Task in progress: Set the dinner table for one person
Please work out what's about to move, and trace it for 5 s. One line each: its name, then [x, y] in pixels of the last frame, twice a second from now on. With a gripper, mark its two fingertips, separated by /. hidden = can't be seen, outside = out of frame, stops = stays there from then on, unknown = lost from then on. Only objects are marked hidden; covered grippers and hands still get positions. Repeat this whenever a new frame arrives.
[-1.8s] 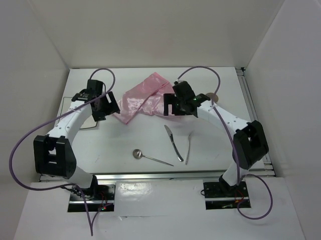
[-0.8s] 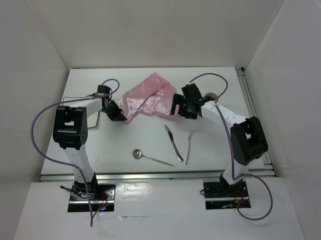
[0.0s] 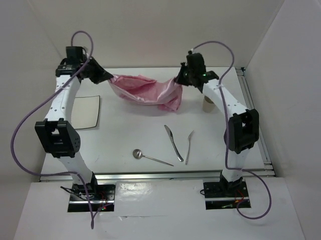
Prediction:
pink satin cloth: [149, 92] [151, 88] [150, 84] [146, 83] [146, 101] [146, 113] [147, 111] [148, 108] stops
robot's left gripper: [112, 77]/[112, 77] [83, 66]/[83, 66] [97, 60]/[97, 60] [97, 61]/[97, 61] [92, 111]/[99, 99] [114, 109]/[114, 109] [121, 123]/[121, 123] [122, 119]/[122, 119] [111, 102]/[114, 100] [77, 130]/[85, 117] [62, 135]/[69, 121]
robot's right gripper: [176, 81]/[176, 81] [194, 56]/[194, 56] [191, 56]/[191, 56] [193, 57]/[193, 57] [190, 102]/[202, 106] [181, 100]/[181, 100] [180, 112]/[180, 112] [181, 107]/[181, 107] [171, 101]/[184, 102] [168, 107]/[182, 109] [166, 111]/[180, 112]

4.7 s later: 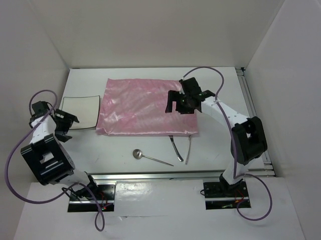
square white plate: [79, 113] [79, 113] [83, 109] [87, 104] [88, 104] [88, 104] [88, 104] [88, 103] [85, 101] [84, 105] [86, 116]
robot's left gripper: [71, 136]/[78, 122] [60, 134]/[67, 120] [73, 127]/[79, 115] [95, 121]/[104, 111] [72, 123]/[79, 111] [76, 129]/[80, 118] [76, 122]/[79, 113] [76, 121]/[76, 120] [71, 112]/[71, 111] [66, 99]/[66, 99] [60, 83]/[61, 83]
robot's right gripper: [166, 111]/[181, 113] [166, 112]/[180, 113] [167, 116]/[181, 117] [168, 119]/[182, 120] [168, 119]/[182, 120] [166, 118]/[180, 119] [164, 119]/[177, 119] [162, 120]/[176, 120] [162, 119]/[175, 120] [159, 119]/[173, 120] [160, 116]/[173, 117]

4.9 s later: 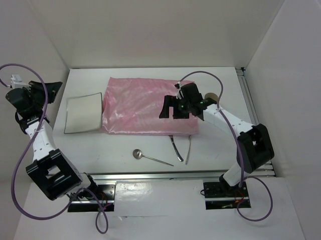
square white plate: [84, 113] [96, 125] [97, 133] [97, 134] [97, 134] [97, 134] [95, 134] [99, 133] [113, 113] [142, 97] [151, 99]
robot's left gripper: [60, 83]/[60, 83] [66, 87]/[66, 87] [78, 95]/[78, 95] [89, 95]/[90, 93] [96, 97]/[100, 93] [96, 97]/[100, 94] [97, 98]/[102, 94] [94, 85]/[98, 82] [94, 83]/[98, 80] [97, 89]/[101, 85] [99, 91]/[102, 88]
robot's right gripper: [160, 117]/[173, 117] [160, 117]/[173, 118] [141, 120]/[153, 119] [118, 138]/[129, 137] [112, 145]/[122, 147] [111, 143]/[115, 145] [111, 142]/[112, 143] [115, 139]/[116, 139] [130, 116]/[131, 117] [157, 103]/[158, 104] [164, 107]/[164, 108]

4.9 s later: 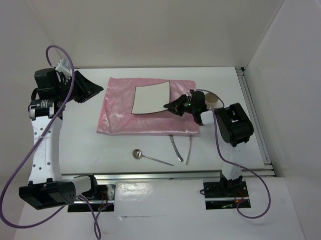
beige cup: [211, 102] [211, 102] [211, 102] [211, 102] [211, 102] [211, 102] [211, 102] [206, 96] [191, 85] [185, 83] [185, 83]
robot's left gripper: [98, 91]/[102, 88] [99, 92]/[103, 89] [100, 93]/[103, 90] [105, 100]/[108, 97] [108, 102]/[112, 99] [111, 102]/[114, 99] [111, 103]/[115, 100] [111, 104]/[115, 101] [110, 107]/[114, 104] [110, 111]/[114, 108] [112, 112]/[116, 109]
robot's right gripper: [164, 105]/[165, 107] [164, 108]/[165, 110] [161, 103]/[169, 112] [158, 98]/[170, 105] [154, 106]/[167, 110] [195, 79]/[209, 86] [214, 96]/[225, 103] [217, 102]/[217, 102] [195, 79]/[195, 79] [187, 82]/[197, 85] [187, 79]/[202, 84]

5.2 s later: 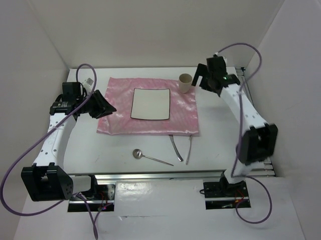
metal fork: [190, 148] [190, 148] [190, 148] [186, 143] [153, 119] [121, 110] [120, 113] stops
robot's left gripper: [112, 112]/[116, 110] [114, 113]/[118, 111] [113, 113]/[117, 110] [113, 113]/[117, 111] [106, 102]/[111, 99] [95, 100]/[101, 97] [95, 105]/[101, 102] [92, 104]/[98, 101] stops
robot's right gripper: [195, 84]/[211, 89] [190, 144]/[202, 148] [187, 149]/[193, 151] [193, 147]/[193, 147] [153, 120]/[153, 120] [120, 111]/[120, 111] [113, 111]/[121, 112] [132, 108]/[141, 107] [154, 159]/[163, 150] [153, 160]/[159, 153] [149, 159]/[150, 158]

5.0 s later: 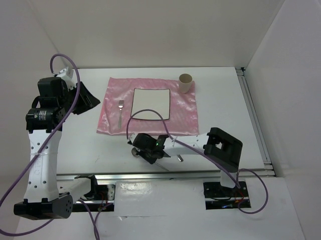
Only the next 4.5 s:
metal spoon: [149, 159] [172, 126] [179, 117] [178, 114] stops
metal table knife: [173, 143] [173, 143] [173, 143] [173, 143] [173, 143] [172, 144] [166, 148] stops
robot's left gripper: [92, 103]/[99, 101] [92, 101]/[99, 99] [93, 102]/[100, 99] [93, 104]/[100, 101] [96, 105]/[102, 102] [97, 105]/[103, 103] stops
robot's right gripper: [149, 159]/[150, 158] [167, 126]/[167, 126] [180, 117]/[181, 117] [173, 111]/[184, 113] [167, 127]/[180, 126] [169, 149]/[176, 147] [168, 151]/[168, 151] [167, 155]/[172, 152] [165, 150]/[172, 148] [163, 149]/[165, 148]

